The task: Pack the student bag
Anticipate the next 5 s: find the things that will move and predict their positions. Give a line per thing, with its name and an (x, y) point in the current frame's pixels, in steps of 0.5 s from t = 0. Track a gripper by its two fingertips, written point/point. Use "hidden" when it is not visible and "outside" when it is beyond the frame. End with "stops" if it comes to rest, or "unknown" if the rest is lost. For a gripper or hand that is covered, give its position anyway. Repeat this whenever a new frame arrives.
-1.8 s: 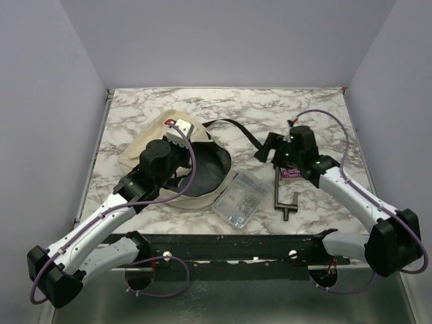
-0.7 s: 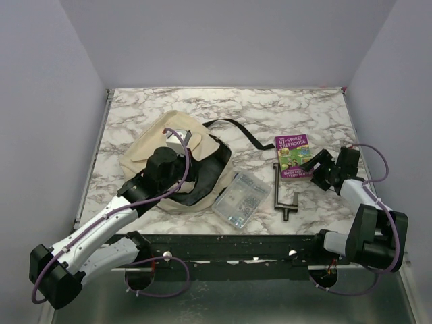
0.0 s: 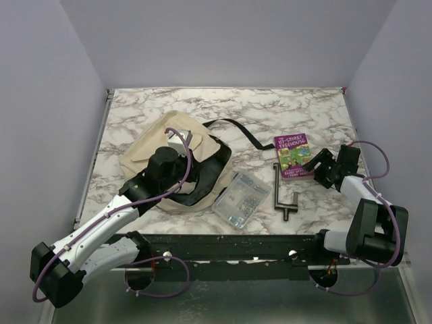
purple paperback book: (294, 157) (291, 152) (287, 148) (286, 146) (286, 141) (286, 140) (287, 140) (291, 133) (289, 101) (285, 98) (278, 91)
robot's left gripper: (202, 165)/(202, 165) (203, 166)/(203, 166) (201, 166)/(205, 167) (219, 145)/(231, 150) (257, 148)/(269, 146) (263, 152)/(273, 143) (270, 156)/(278, 144) (276, 143)/(277, 140) (267, 112)/(268, 110) (265, 112)/(266, 110) (259, 103)/(259, 101)
robot's right gripper: (304, 166)/(315, 177) (303, 157)/(311, 167) (304, 165)/(304, 165) (302, 154)/(302, 154) (301, 147)/(301, 147) (301, 144)/(301, 144) (301, 143)/(301, 143) (303, 140)/(304, 146) (282, 149)/(285, 162) (269, 131)/(267, 140) (273, 111)/(270, 124)

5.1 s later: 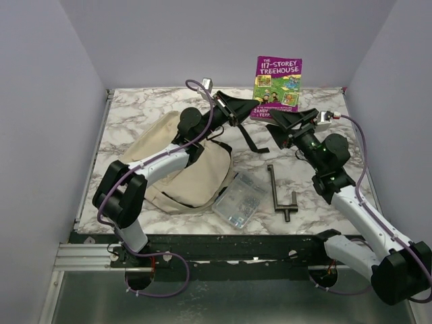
purple paperback book: (277, 88) (277, 97) (267, 96) (264, 96) (262, 99) (267, 103) (268, 121) (259, 160) (235, 182) (215, 174) hidden
robot's left gripper: (258, 102)/(258, 100) (263, 113)/(263, 111) (252, 112)/(253, 110) (251, 112)/(252, 110) (251, 112)/(252, 111) (222, 143)/(237, 144) (212, 184)/(224, 189) (206, 176)/(206, 176) (198, 160)/(198, 160) stops
robot's right gripper: (272, 109)/(269, 124) (272, 111)/(265, 127) (279, 114)/(273, 126) (274, 113)/(270, 123) (270, 115)/(269, 117) (283, 114)/(284, 116) (278, 140)/(281, 141) (274, 165)/(276, 166) (253, 183)/(255, 185) (226, 177)/(228, 179) (194, 165)/(196, 167)

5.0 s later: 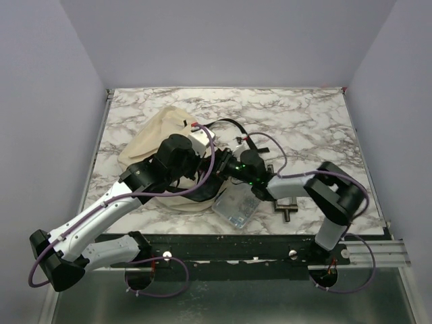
robot's left gripper: (200, 161)/(200, 161) (197, 166)/(197, 166) (196, 167)/(196, 167) (191, 158)/(191, 158) (191, 159)/(191, 159) (191, 162)/(191, 162) (193, 180)/(193, 180) (201, 193)/(201, 193) stops
robot's right gripper: (198, 166)/(200, 167) (196, 168)/(202, 174) (195, 176)/(195, 176) (206, 165)/(207, 166) (190, 151)/(191, 157) (190, 166)/(200, 173) (222, 158)/(233, 159) (208, 147)/(216, 146) (214, 159)/(221, 158) (219, 162)/(226, 159) (220, 165)/(228, 159)

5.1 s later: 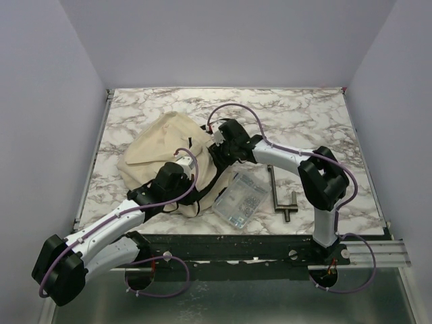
robot's left gripper: (200, 196)/(200, 196) (191, 196)/(206, 199) (198, 159)/(211, 155) (192, 144)/(203, 135) (189, 139)/(200, 131) (203, 186)/(210, 185) (208, 188)/(214, 183) (214, 183)/(222, 181) (216, 188)/(223, 188) (220, 186)/(220, 186) (213, 191)/(213, 191)
robot's right gripper: (218, 164)/(226, 158) (221, 158)/(221, 158) (216, 155)/(216, 155) (226, 172)/(226, 172) (217, 185)/(217, 185) (217, 189)/(217, 189) (216, 192)/(221, 195) (233, 180)/(244, 183) (231, 173)/(242, 175) (221, 171)/(233, 172) (225, 167)/(225, 167)

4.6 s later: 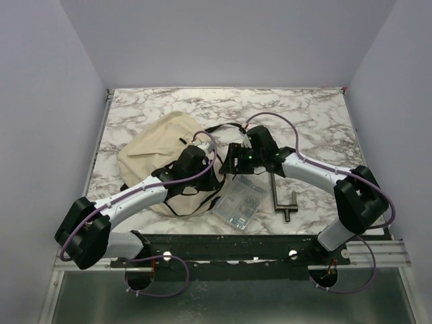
cream backpack with black straps: (172, 163) (175, 158) (176, 154) (175, 154) (176, 153) (178, 152) (180, 152) (182, 152) stops
robot's left gripper: (220, 186)/(220, 186) (208, 196)/(208, 196) (206, 186)/(206, 186) (210, 186)/(210, 186) (206, 191)/(206, 191) (176, 185)/(176, 185) (169, 182)/(169, 182) (160, 184)/(160, 184) (153, 169)/(167, 162) (168, 140)/(181, 147) (149, 129)/(167, 152)
robot's right gripper: (220, 172)/(231, 173) (227, 159)/(227, 159) (228, 153)/(241, 157) (213, 174)/(223, 180) (219, 171)/(219, 171) (232, 166)/(232, 166) (229, 163)/(229, 163) (222, 158)/(222, 158) (221, 144)/(236, 146) (269, 133)/(293, 132) (320, 127)/(344, 127)

